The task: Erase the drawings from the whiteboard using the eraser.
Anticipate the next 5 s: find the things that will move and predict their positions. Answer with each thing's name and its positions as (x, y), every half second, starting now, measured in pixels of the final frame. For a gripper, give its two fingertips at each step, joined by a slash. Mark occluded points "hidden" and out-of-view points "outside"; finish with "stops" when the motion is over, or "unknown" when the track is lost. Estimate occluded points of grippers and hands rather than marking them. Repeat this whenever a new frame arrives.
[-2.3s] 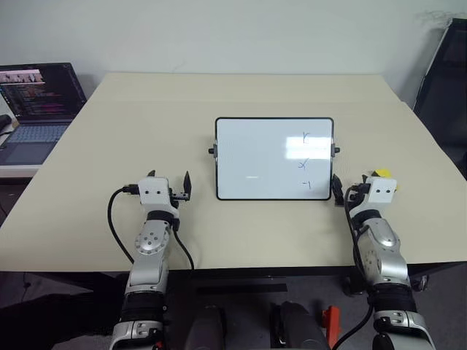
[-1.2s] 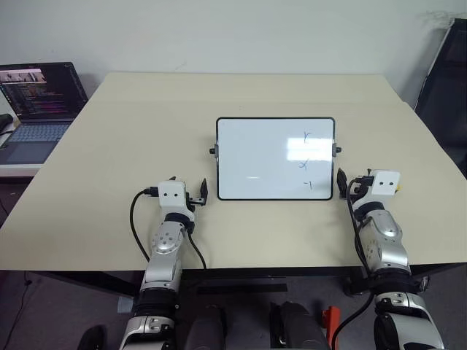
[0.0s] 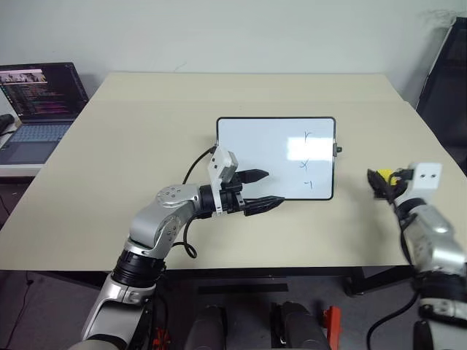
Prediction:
yellow and black eraser: (387, 179) (387, 179) (387, 178) (387, 177) (375, 131) (326, 125) (316, 129) (309, 136) (306, 140) stops
left gripper: (269, 174)/(285, 198) (270, 177)/(286, 202) (270, 179)/(286, 204) (270, 180)/(285, 206) (222, 159)/(240, 185) (189, 136)/(210, 167) (196, 143)/(215, 174) stops
right gripper: (368, 170)/(398, 169) (383, 166)/(407, 164) (385, 174)/(401, 171) (386, 179)/(396, 176) (370, 136)/(381, 130) (320, 132)/(333, 121) (310, 136)/(322, 126) (303, 142)/(314, 132) (300, 147)/(311, 136) stops

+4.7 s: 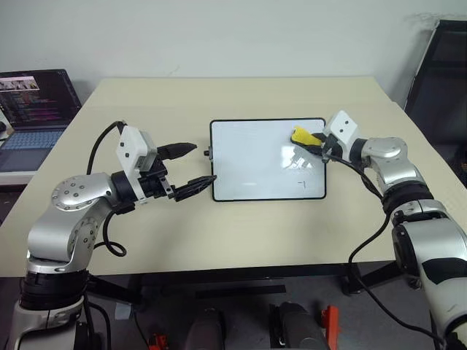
yellow and black eraser: (306, 138) (303, 146) (358, 98) (382, 124) (380, 130) (368, 131) (330, 149) (294, 171) (308, 147) (302, 171) (320, 148)
left gripper: (197, 146)/(217, 176) (198, 145)/(217, 176) (198, 146)/(218, 177) (202, 147)/(221, 178) (202, 149)/(220, 180) stops
right gripper: (301, 144)/(312, 133) (298, 152)/(308, 141) (352, 108)/(365, 95) (375, 132)/(388, 121) (374, 138)/(386, 129) (362, 140)/(375, 130) (325, 157)/(336, 147) (290, 177)/(300, 166) (303, 154)/(313, 143) (298, 177)/(308, 166) (315, 155)/(325, 144)

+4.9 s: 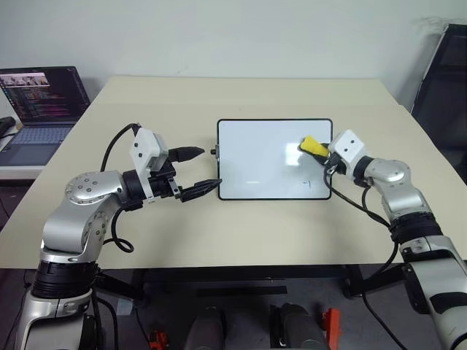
yellow and black eraser: (314, 148) (343, 149) (368, 177) (374, 185) (330, 157) (316, 159) (312, 171) (319, 191) (327, 185) (346, 186) (368, 190)
left gripper: (204, 150)/(223, 180) (204, 153)/(220, 183) (207, 156)/(223, 185) (207, 157)/(223, 186) (207, 159)/(223, 188) (207, 159)/(223, 188) (207, 157)/(223, 187) (210, 154)/(226, 183) (211, 154)/(227, 183) (234, 160)/(248, 191) (262, 167)/(273, 202)
right gripper: (309, 154)/(320, 144) (336, 158)/(349, 145) (360, 185)/(374, 172) (365, 193)/(380, 180) (324, 165)/(336, 153) (312, 166)/(320, 153) (310, 178)/(314, 166) (317, 199)/(320, 186) (325, 193)/(331, 179) (344, 193)/(352, 182) (366, 196)/(375, 189)

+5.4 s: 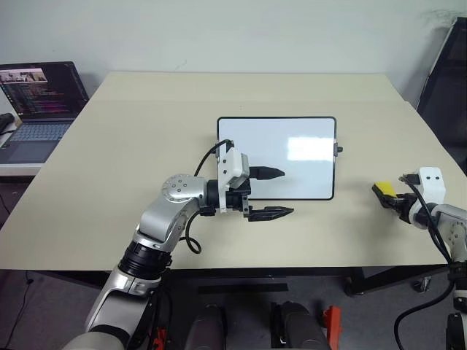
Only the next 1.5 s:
left gripper: (285, 174)/(294, 210) (232, 143)/(253, 169) (191, 141)/(220, 157) (167, 164)/(198, 171)
right gripper: (384, 198)/(394, 194) (368, 177)/(395, 173) (357, 172)/(387, 168) (347, 181)/(376, 179)

